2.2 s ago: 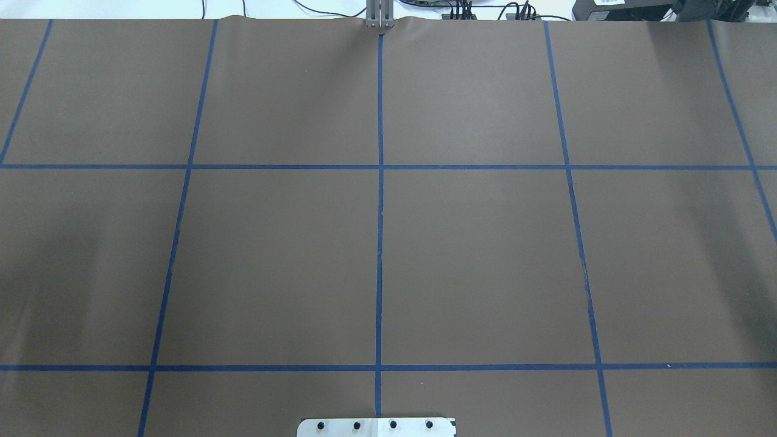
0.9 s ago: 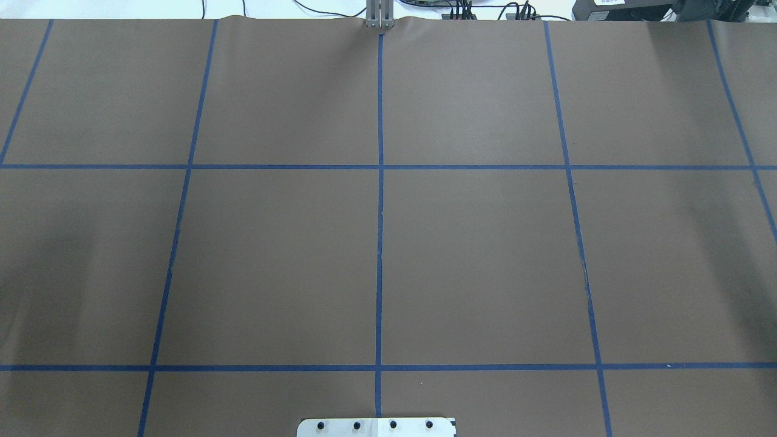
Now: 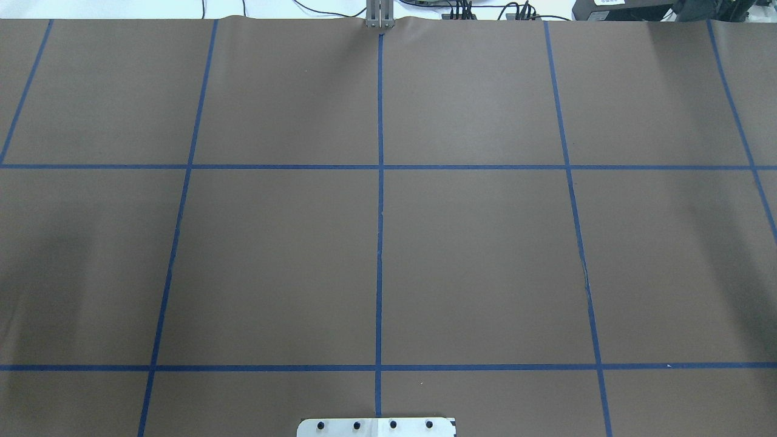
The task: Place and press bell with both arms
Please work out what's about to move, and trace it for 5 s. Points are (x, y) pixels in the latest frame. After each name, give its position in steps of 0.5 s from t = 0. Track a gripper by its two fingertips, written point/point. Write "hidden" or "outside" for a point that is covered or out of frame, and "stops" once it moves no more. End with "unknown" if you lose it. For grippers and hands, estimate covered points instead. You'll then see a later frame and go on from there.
light blue bell: hidden hidden hidden hidden (39, 294) (149, 238) (221, 222) (281, 215) (342, 209) (379, 205) (379, 205)
robot's left gripper: outside outside outside outside (27, 294)/(59, 307) (136, 236)/(171, 244) (260, 215)/(296, 216) (344, 199)/(376, 196) (362, 205)/(393, 203) (365, 210)/(396, 208) (359, 198)/(403, 195)

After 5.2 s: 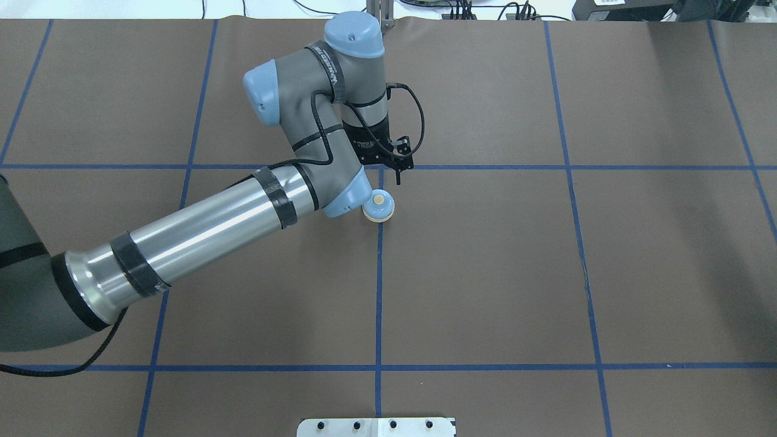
robot's left gripper: (344, 168)/(388, 164) (282, 110)/(328, 106) (173, 95)/(220, 106) (8, 111)/(54, 135) outside outside outside stops
robot's right gripper: outside (738, 130)/outside (655, 115)/(693, 100) (569, 113)/(611, 105) (468, 127)/(516, 123) (380, 144)/(430, 140) (347, 161)/(376, 158) (372, 182)/(372, 182) (379, 191)/(379, 191) (380, 195)/(380, 195) (380, 198)/(380, 198)

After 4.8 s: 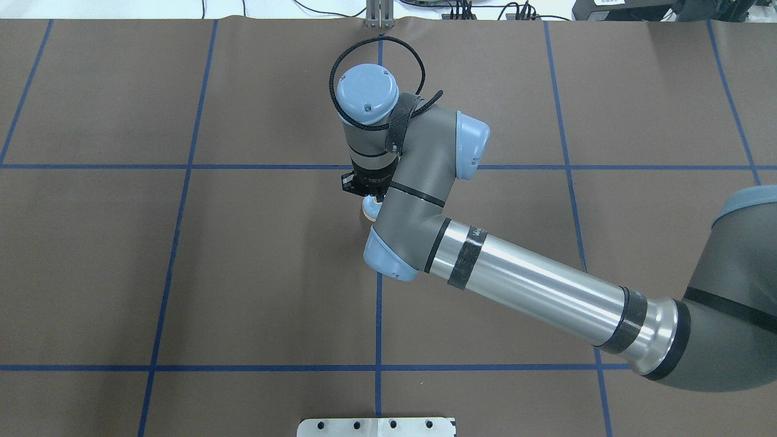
robot's right gripper: (380, 198)/(380, 198) (379, 198)/(379, 198) (374, 186)/(374, 186) (385, 147)/(410, 145) (492, 95)/(537, 88) (670, 74)/(710, 60) outside outside outside outside outside

